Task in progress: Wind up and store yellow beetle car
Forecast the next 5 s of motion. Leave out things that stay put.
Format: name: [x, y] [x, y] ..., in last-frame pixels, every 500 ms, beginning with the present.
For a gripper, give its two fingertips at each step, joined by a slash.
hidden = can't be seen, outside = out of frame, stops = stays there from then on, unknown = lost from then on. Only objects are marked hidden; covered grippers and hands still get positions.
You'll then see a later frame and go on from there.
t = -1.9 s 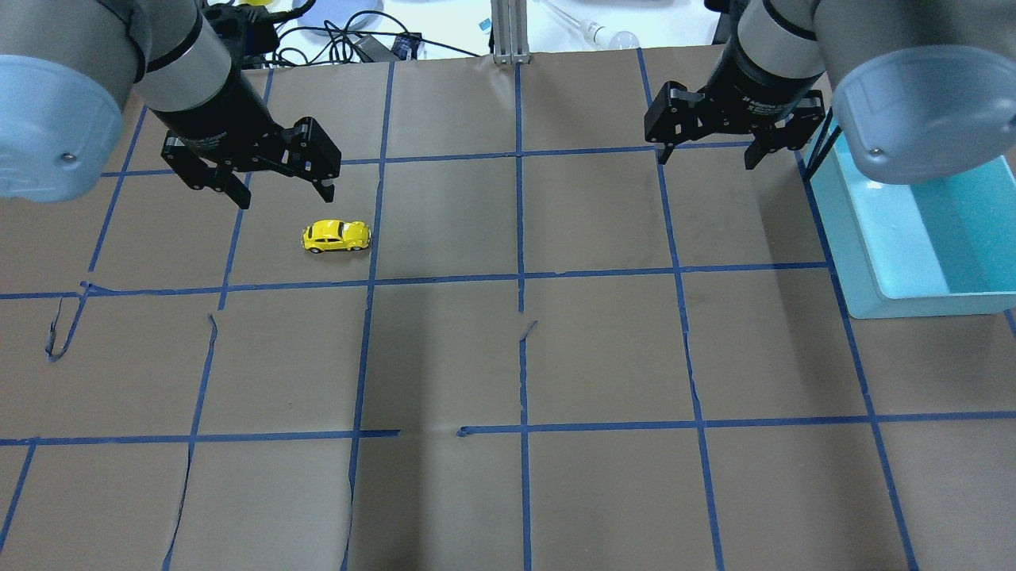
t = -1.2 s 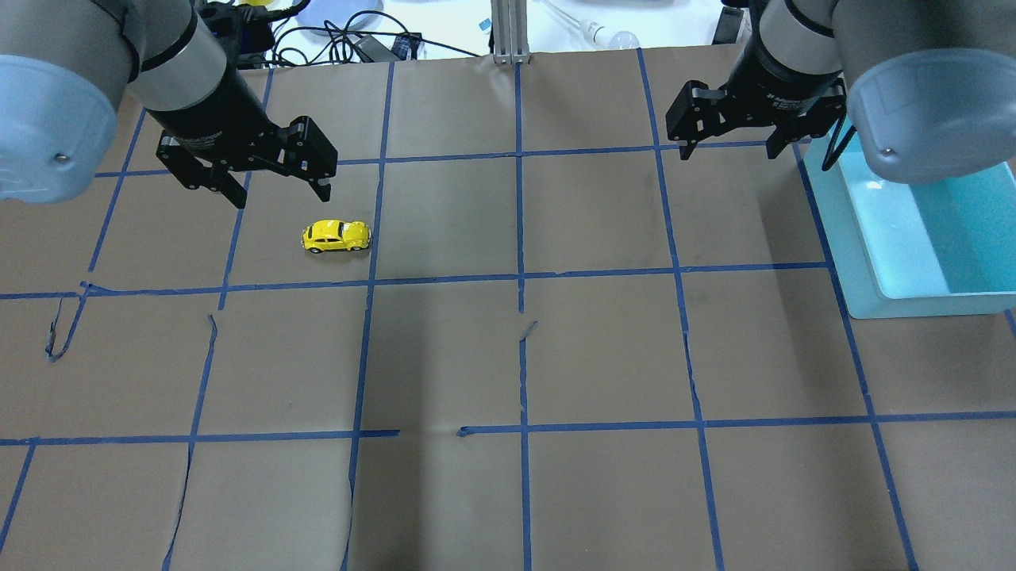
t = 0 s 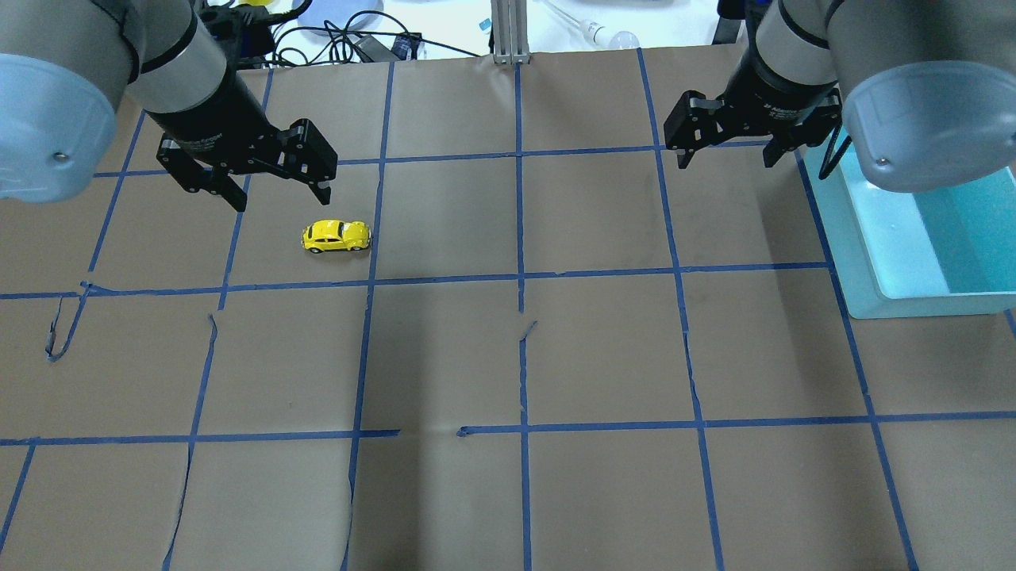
yellow beetle toy car: [336, 236] [336, 236] [336, 236] [336, 236] [336, 236] [336, 236] [336, 236] [336, 236] [336, 238] [339, 235] [373, 230]
robot's left gripper: [248, 205]/[324, 197] [246, 207]/[322, 198] [241, 207]/[317, 198] [251, 197]/[324, 188] [263, 202]/[323, 167] [282, 230]/[316, 180] [302, 241]/[320, 192] [317, 250]/[332, 204] [322, 255]/[332, 221] [326, 242]/[332, 222] [361, 232]/[364, 212]

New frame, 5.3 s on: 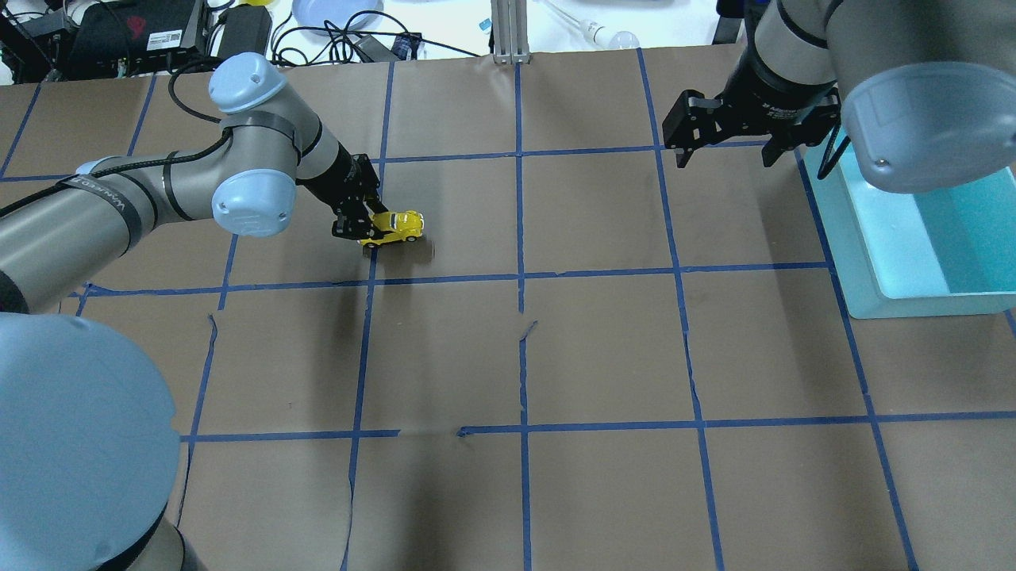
yellow beetle toy car: [392, 228] [394, 233] [372, 233] [344, 234] [304, 238] [313, 239] [455, 242] [707, 250] [779, 258] stops
robot's left gripper: [379, 236]/[383, 215] [382, 239]/[387, 219] [364, 240]/[370, 221] [332, 239]/[339, 219] [289, 247]/[296, 228] [259, 242]/[270, 208] [258, 219]/[275, 170] [213, 175]/[261, 131] [187, 144]/[262, 118] [177, 135]/[261, 120] [202, 176]/[285, 163]
robot's right gripper: [683, 159]/[762, 159] [683, 159]/[762, 159] [683, 160]/[762, 159] [683, 160]/[762, 160] [684, 160]/[763, 159] [683, 160]/[762, 160] [683, 161]/[762, 160] [683, 161]/[762, 160] [683, 155]/[762, 155] [683, 146]/[761, 154] [682, 140]/[745, 174]

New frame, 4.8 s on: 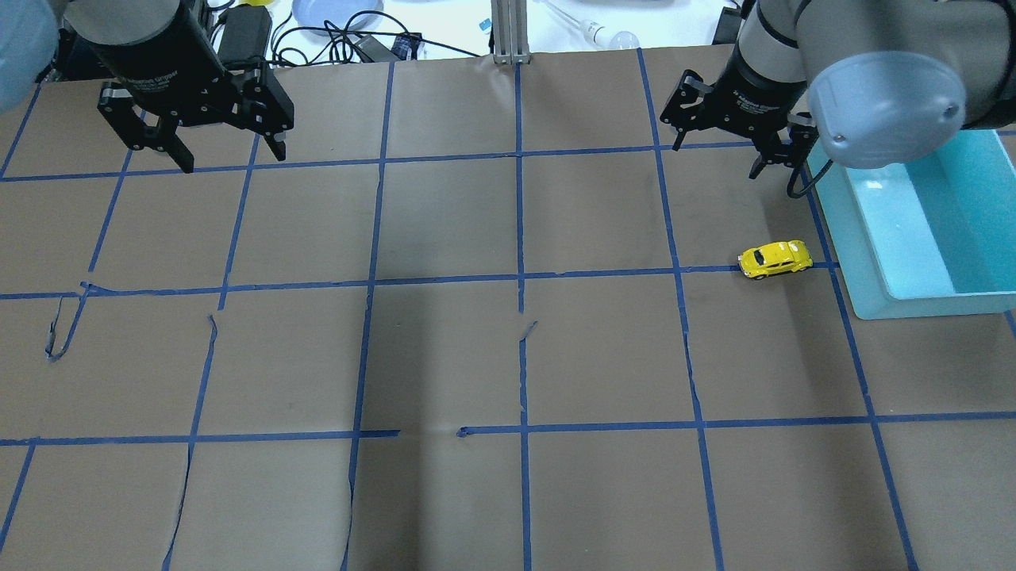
yellow beetle toy car: [775, 259] [775, 259] [775, 259] [775, 259] [775, 259] [775, 259] [774, 261] [775, 261] [801, 228] [828, 196] [895, 186]
robot's left gripper: [193, 164]/[277, 151] [212, 185]/[293, 172] [215, 200]/[296, 187] [214, 214]/[296, 202] stops
robot's right gripper: [681, 144]/[751, 170] [703, 121]/[747, 169] [732, 171]/[752, 223] [776, 212]/[791, 261] [778, 224]/[796, 272] [773, 221]/[789, 269] [769, 239]/[784, 281] [768, 250]/[779, 276] [780, 230]/[790, 253] [808, 188]/[820, 213] [892, 175]/[907, 200]

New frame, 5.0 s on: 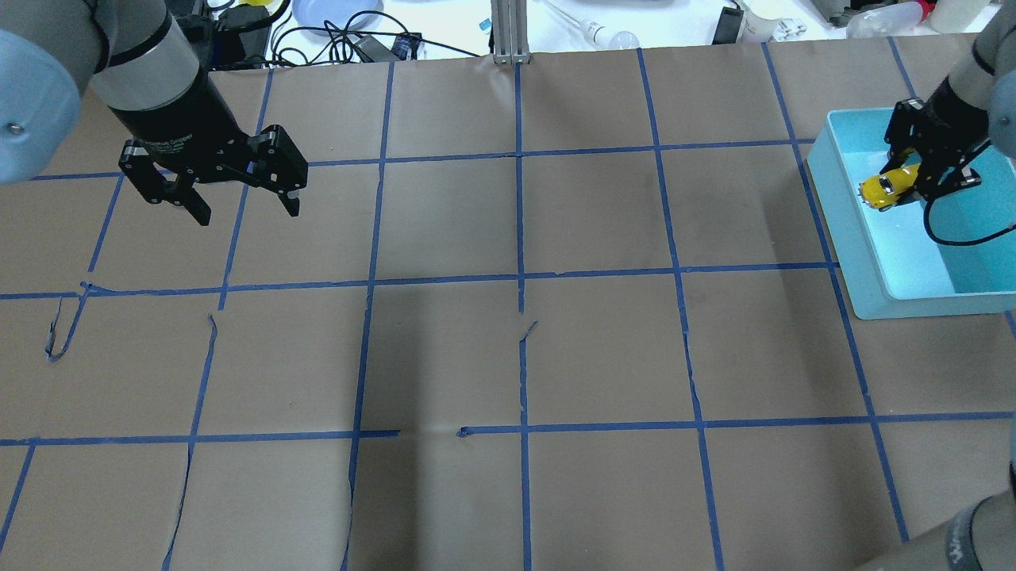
yellow beetle toy car: [894, 186] [923, 204] [926, 222] [919, 240] stops
robot's left gripper: [212, 219]/[293, 209] [212, 219]/[293, 209] [212, 220]/[293, 210] [213, 219]/[294, 210] [212, 215]/[293, 205] [214, 203]/[294, 195] stops
robot's right gripper: [890, 174]/[905, 199] [918, 192]/[932, 216] [922, 210]/[934, 234] [923, 204]/[938, 236] [930, 150]/[953, 194] [838, 115]/[881, 170] [692, 137]/[752, 182] [669, 144]/[746, 164] [676, 140]/[759, 141] [711, 139]/[793, 132] [718, 134]/[803, 131]

